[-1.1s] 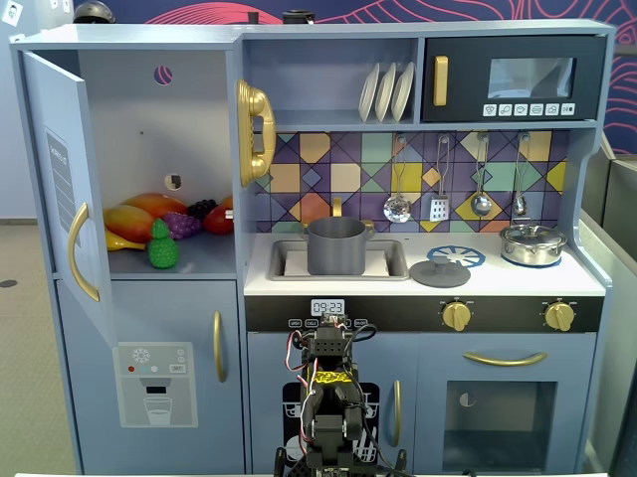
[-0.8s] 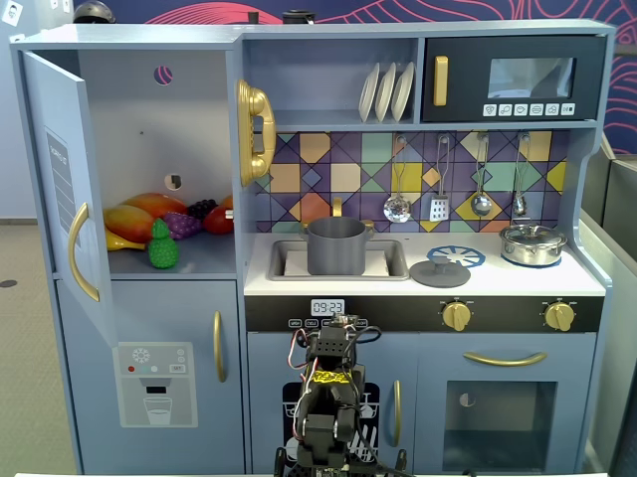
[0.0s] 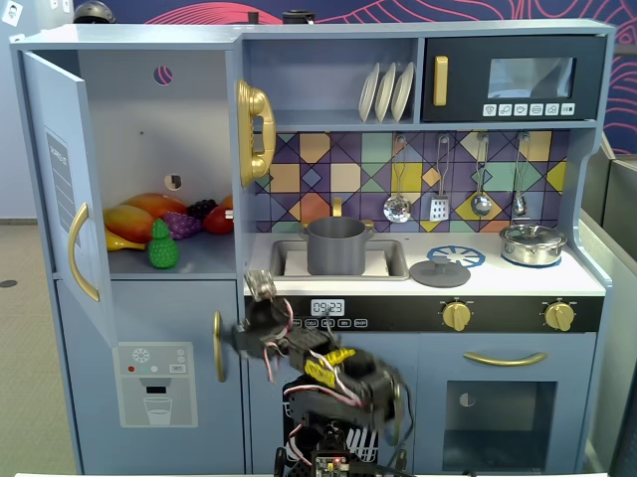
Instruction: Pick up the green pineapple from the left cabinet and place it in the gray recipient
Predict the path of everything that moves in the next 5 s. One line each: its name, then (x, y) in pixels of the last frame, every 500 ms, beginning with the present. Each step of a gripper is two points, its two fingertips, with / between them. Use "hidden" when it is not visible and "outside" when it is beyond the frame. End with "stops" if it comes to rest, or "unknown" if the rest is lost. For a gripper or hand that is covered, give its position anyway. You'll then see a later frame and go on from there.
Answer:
green toy pineapple: (162, 245) (162, 245) (162, 245) (162, 245) (162, 242) (189, 226) (286, 185) (327, 171) hidden hidden (336, 252)
black robot gripper: (217, 338)/(236, 328) (179, 276)/(207, 262) (155, 266)/(193, 250) (145, 258)/(182, 244) (145, 251)/(175, 239) (171, 237)/(202, 221) (272, 192)/(298, 181) (316, 184)/(346, 183) (322, 222)/(351, 220) (327, 279)/(346, 278) (332, 336)/(342, 335)

